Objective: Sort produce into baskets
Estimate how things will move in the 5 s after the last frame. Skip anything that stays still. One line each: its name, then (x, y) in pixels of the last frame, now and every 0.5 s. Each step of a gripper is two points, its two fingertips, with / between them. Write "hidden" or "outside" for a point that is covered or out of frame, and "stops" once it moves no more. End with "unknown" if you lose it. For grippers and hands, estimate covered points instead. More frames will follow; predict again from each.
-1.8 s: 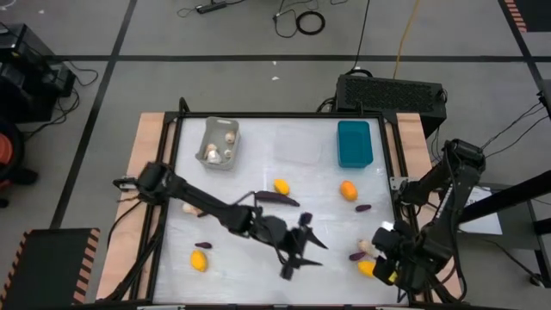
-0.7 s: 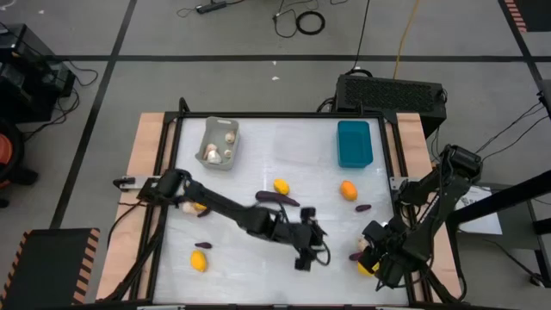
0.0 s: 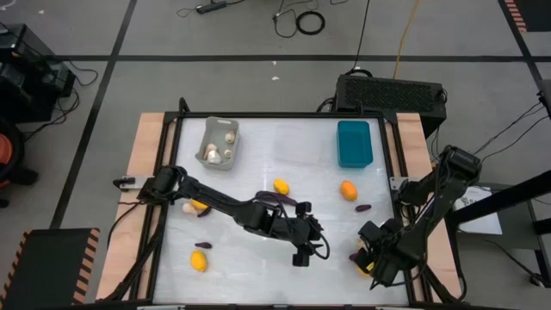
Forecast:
pinkish garlic bulb: (363, 245) hidden hidden hidden (264, 167) (219, 160) hidden hidden hidden hidden (226, 156)
robot's left gripper: (323, 230)/(323, 245) (322, 230)/(322, 245) (311, 228)/(310, 243) (269, 185)/(270, 200) (224, 158)/(229, 169) (212, 140)/(218, 151) (202, 133)/(210, 142) (201, 135)/(208, 145) (201, 136)/(208, 147) (202, 137)/(209, 147) (221, 158)/(224, 168)
robot's right gripper: (361, 249)/(374, 236) (359, 247)/(369, 236) (362, 242)/(366, 238) (323, 212)/(326, 206) (256, 169)/(259, 163) (209, 163)/(211, 157) (195, 160)/(198, 153) (211, 141)/(216, 136) (213, 145)/(222, 135) (245, 144)/(255, 131) (284, 171)/(290, 153)

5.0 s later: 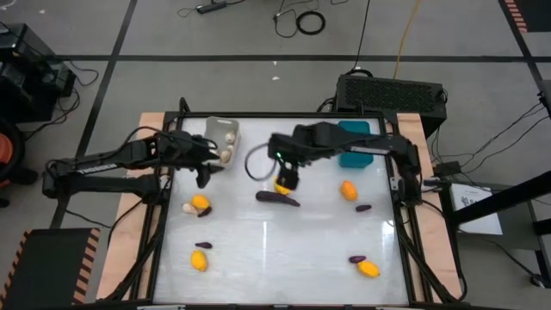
robot's left gripper: (221, 158)/(224, 168) (237, 192)/(236, 204) (236, 218)/(235, 229) (212, 223)/(213, 232) (196, 217)/(197, 227) (196, 214)/(198, 229) (195, 215)/(196, 229) (199, 212)/(199, 226) (184, 200)/(185, 214) (185, 198)/(185, 212) (184, 203)/(184, 212)
robot's right gripper: (284, 171)/(290, 153) (319, 208)/(321, 185) (321, 238)/(323, 218) (316, 260)/(316, 240) (314, 259)/(314, 240) (311, 256)/(312, 237) (315, 264)/(316, 245) (318, 267)/(318, 248) stops

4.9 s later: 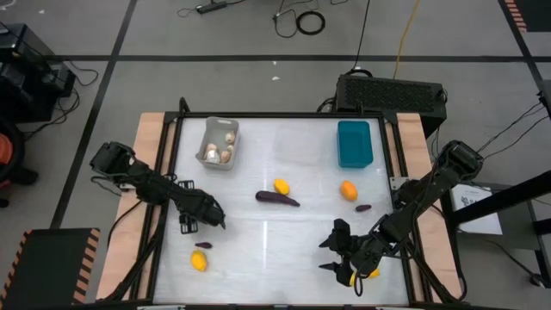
long purple eggplant: (277, 198) (277, 198) (277, 198) (277, 198) (277, 198) (277, 198) (277, 198) (277, 198) (284, 191) (291, 185) (297, 171)
robot's left gripper: (184, 201)/(185, 213) (185, 207)/(185, 213) (209, 171)/(212, 177) (215, 133)/(221, 137) (211, 131)/(221, 140) (237, 172)/(241, 184) (262, 189)/(260, 204) (267, 189)/(267, 203) (267, 193)/(267, 204) (270, 196)/(270, 204) (287, 161)/(288, 170)

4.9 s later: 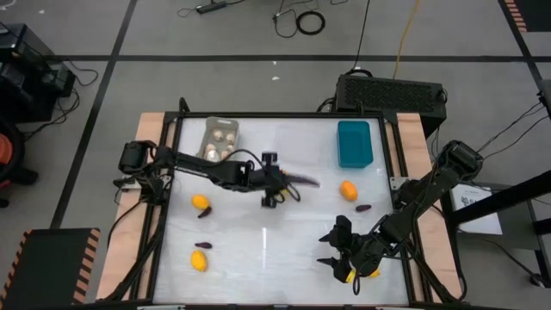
long purple eggplant: (296, 179) (301, 140) (304, 137) (301, 140) (297, 143) stops
robot's left gripper: (284, 173)/(284, 182) (287, 133)/(289, 141) (294, 133)/(295, 142) (286, 138)/(289, 149) (287, 138)/(289, 150) (240, 181)/(242, 193) (219, 205)/(223, 217) (209, 217)/(216, 228) (202, 213)/(211, 222) (200, 210)/(209, 219) (203, 208)/(211, 217)
robot's right gripper: (317, 260)/(319, 241) (314, 247)/(316, 228) (320, 228)/(324, 210) (314, 247)/(316, 229) (315, 246)/(317, 228) (316, 249)/(319, 231) (319, 255)/(322, 237) (317, 251)/(321, 234) (317, 257)/(321, 240) (319, 261)/(323, 244) (319, 262)/(323, 245)

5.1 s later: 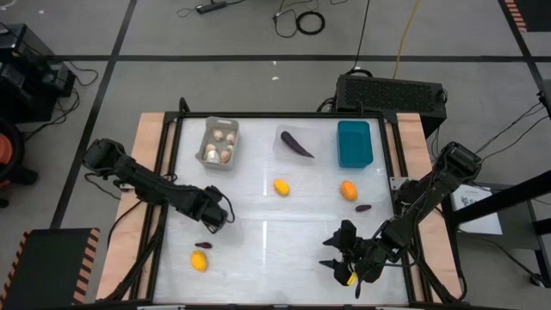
small dark eggplant: hidden (205, 213) (205, 213) hidden hidden hidden hidden hidden hidden (282, 151) (282, 151)
robot's left gripper: (204, 206)/(212, 216) (204, 204)/(212, 214) (205, 208)/(211, 218) (210, 212)/(212, 214) (259, 190)/(260, 193) (291, 148)/(292, 151) (298, 144)/(299, 146) (291, 138)/(295, 145) (265, 177)/(267, 186) (231, 222)/(231, 232) (213, 235)/(215, 245)
robot's right gripper: (320, 262)/(323, 245) (320, 263)/(324, 245) (320, 263)/(324, 246) (320, 264)/(324, 246) (320, 263)/(323, 246) (310, 238)/(314, 219) (325, 194)/(331, 179) (329, 183)/(329, 183) (325, 198)/(325, 198) (324, 217)/(324, 217) (325, 222)/(325, 222)

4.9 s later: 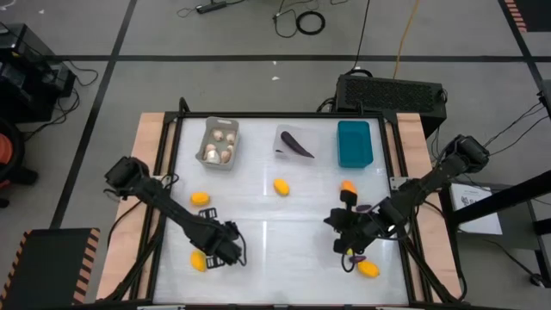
robot's left gripper: (214, 234)/(216, 243) (211, 241)/(212, 250) (209, 241)/(210, 251) (208, 242)/(209, 251) (210, 242)/(210, 243) (259, 212)/(259, 214) (295, 170)/(296, 172) (292, 136)/(293, 139) (292, 137)/(296, 144) (283, 159)/(286, 168) (269, 158)/(272, 167)
robot's right gripper: (324, 221)/(324, 221) (326, 229)/(326, 229) (327, 230)/(327, 230) (327, 230)/(327, 230) (327, 230)/(327, 230) (329, 228)/(329, 228) (332, 223)/(332, 223) (333, 210)/(333, 210) (343, 201)/(343, 200) (359, 216)/(363, 203) (365, 214)/(367, 199)

